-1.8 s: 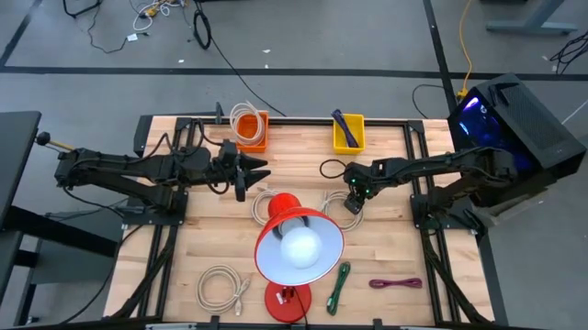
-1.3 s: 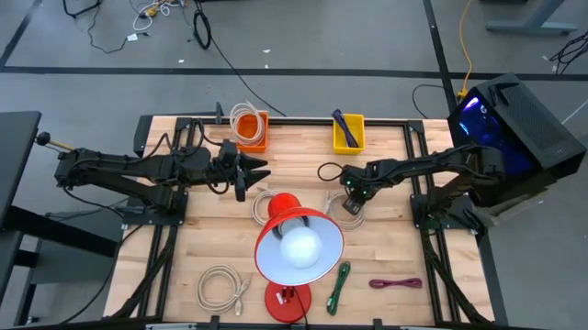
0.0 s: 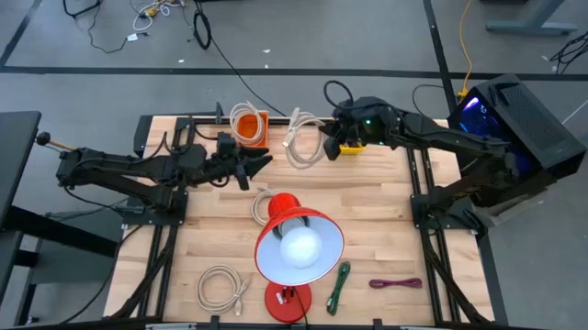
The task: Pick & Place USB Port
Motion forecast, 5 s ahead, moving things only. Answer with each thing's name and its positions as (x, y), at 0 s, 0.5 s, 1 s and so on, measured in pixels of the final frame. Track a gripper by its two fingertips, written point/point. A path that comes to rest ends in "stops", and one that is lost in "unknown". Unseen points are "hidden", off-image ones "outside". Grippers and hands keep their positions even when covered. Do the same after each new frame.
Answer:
coiled white USB cable: (305, 140) (297, 141) (300, 142) (293, 136) (287, 130) (277, 123) (255, 115) (250, 116) (245, 120) stops
robot's left gripper: (269, 150)/(273, 157) (280, 149)/(284, 154) (286, 146)/(287, 148) (285, 143)/(285, 143) (284, 140)/(285, 140) (266, 125)/(266, 125) (243, 117)/(244, 117) (244, 120)/(245, 121) (237, 122)/(237, 122) stops
robot's right gripper: (319, 127)/(319, 127) (312, 129)/(312, 128) (313, 131)/(313, 131) (312, 131)/(314, 129) (315, 131)/(320, 122) (319, 127)/(327, 117) stops

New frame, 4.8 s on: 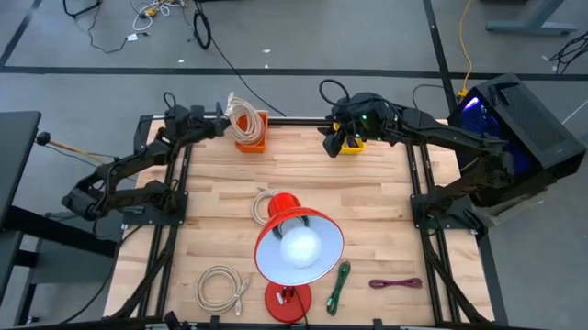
robot's left gripper: (232, 120)/(233, 120) (237, 120)/(238, 120) (245, 125)/(246, 125) (242, 117)/(242, 117) (242, 117)/(242, 117) (243, 115)/(243, 115) (239, 118)/(239, 118) (232, 120)/(233, 120) (230, 123)/(232, 123) (226, 124)/(230, 124) (224, 123)/(231, 123)

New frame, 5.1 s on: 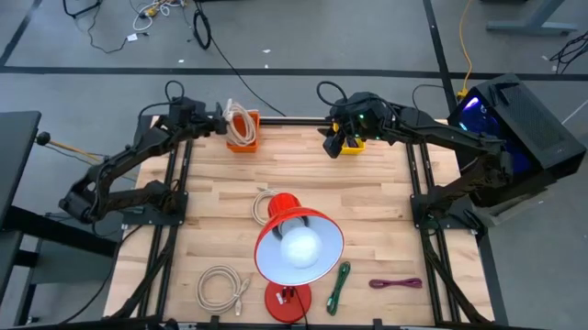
coiled white USB cable: (272, 209) (272, 209) (272, 209) (272, 209) (275, 208) (281, 207) (286, 206) (287, 205) (289, 204) (288, 205) (277, 163)
robot's left gripper: (222, 121)/(228, 121) (218, 117)/(223, 116) (228, 125)/(231, 125) (230, 188)/(234, 190) (239, 208)/(244, 209) (256, 214)/(265, 216) (263, 211)/(271, 211) (270, 208)/(277, 207) (272, 208)/(277, 207) (281, 204)/(282, 204) (263, 159)/(263, 160)

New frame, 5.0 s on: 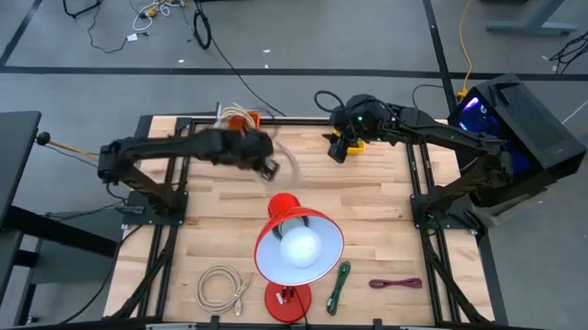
coiled white USB cable: (277, 163) (233, 124) stops
robot's left gripper: (263, 159)/(263, 160) (218, 112)/(219, 112) (220, 108)/(221, 108) (221, 112)/(221, 112) (224, 113)/(225, 113) (222, 114)/(222, 114) (219, 115)/(220, 115) (219, 115)/(221, 116) (213, 114)/(218, 117) (212, 113)/(218, 116) (208, 133)/(212, 136)
robot's right gripper: (323, 135)/(328, 123) (320, 133)/(326, 121) (318, 131)/(325, 120) (318, 131)/(325, 121) (319, 132)/(325, 121) (318, 132)/(325, 121) (318, 132)/(325, 121) (318, 133)/(325, 122) (319, 134)/(325, 123) (319, 135)/(325, 124) (325, 123)/(332, 112)

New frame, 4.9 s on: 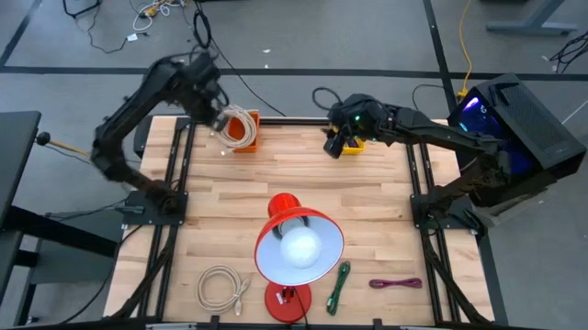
coiled white USB cable: (221, 290) (221, 290) (221, 290) (221, 290) (221, 290) (228, 290) (232, 288) stops
robot's left gripper: (209, 121)/(214, 124) (189, 208)/(193, 211) (200, 254)/(202, 259) (209, 272)/(210, 278) (210, 274)/(212, 280) (220, 270)/(222, 273) (221, 272)/(224, 277) (227, 267)/(229, 272) (230, 271)/(233, 275) (222, 264)/(225, 269) (218, 269)/(220, 273)
robot's right gripper: (322, 127)/(329, 116) (329, 117)/(336, 106) (325, 119)/(333, 109) (324, 122)/(331, 111) (323, 125)/(330, 114) stops

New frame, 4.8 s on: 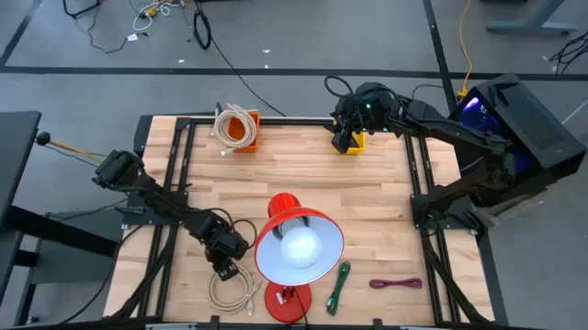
coiled white USB cable: (233, 290) (232, 291) (230, 296) (241, 273) (241, 273) (242, 274) (246, 271) (240, 244) (234, 218) (227, 172) (226, 138)
robot's left gripper: (220, 267)/(223, 272) (216, 273)/(219, 277) (218, 273)/(219, 273) (229, 240)/(229, 240) (219, 246)/(220, 246) (210, 260)/(218, 267) (228, 267)/(237, 272) (226, 268)/(227, 269) (224, 243)/(225, 244) (202, 160)/(204, 161) (194, 116)/(197, 117)

